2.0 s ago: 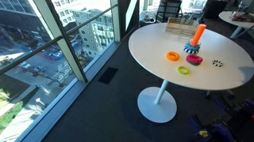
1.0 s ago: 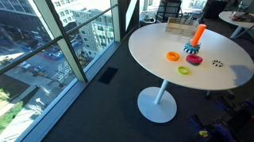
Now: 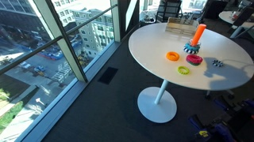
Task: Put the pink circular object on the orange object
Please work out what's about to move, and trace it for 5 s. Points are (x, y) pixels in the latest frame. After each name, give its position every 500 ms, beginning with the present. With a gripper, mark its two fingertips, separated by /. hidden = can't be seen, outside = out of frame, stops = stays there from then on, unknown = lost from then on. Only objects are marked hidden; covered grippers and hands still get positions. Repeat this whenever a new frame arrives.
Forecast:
gripper: (235, 28)/(230, 33) (222, 39)/(217, 44) (214, 45)/(208, 50) (207, 52)/(202, 57) (206, 55)/(200, 60) (207, 56)/(200, 61) (205, 56)/(198, 61) (202, 59)/(197, 62) (199, 60)/(197, 61) (200, 57)/(195, 60) (201, 55)/(194, 60)

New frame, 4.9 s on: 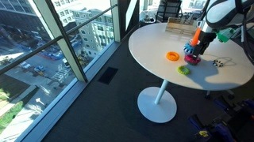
pink ring: (192, 59) (192, 59) (192, 59) (192, 59) (192, 59) (195, 55) (201, 44) (208, 31) (212, 24) (214, 18) (213, 16)
gripper: (201, 55)/(194, 60) (198, 55)/(192, 60) (197, 55)/(190, 60) (194, 58)/(189, 62) (192, 59)/(190, 61) (194, 56)/(191, 58) (200, 46)/(197, 48) (208, 33)/(205, 35) (213, 21)/(210, 23) (215, 15)/(212, 17) (211, 16)/(207, 18)

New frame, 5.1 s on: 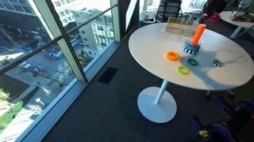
pink ring: (211, 17) (207, 21) (206, 22) (206, 23) (205, 24) (204, 28) (196, 41) stops
gripper: (210, 17)/(206, 19) (206, 21)/(203, 23) (205, 23)/(201, 25) (205, 23)/(201, 25) (205, 25)/(201, 27) (205, 26)/(200, 28) (209, 25)/(198, 29) (212, 27)/(203, 32) (224, 25)/(216, 29) (240, 21)/(233, 26) outside/(248, 19)

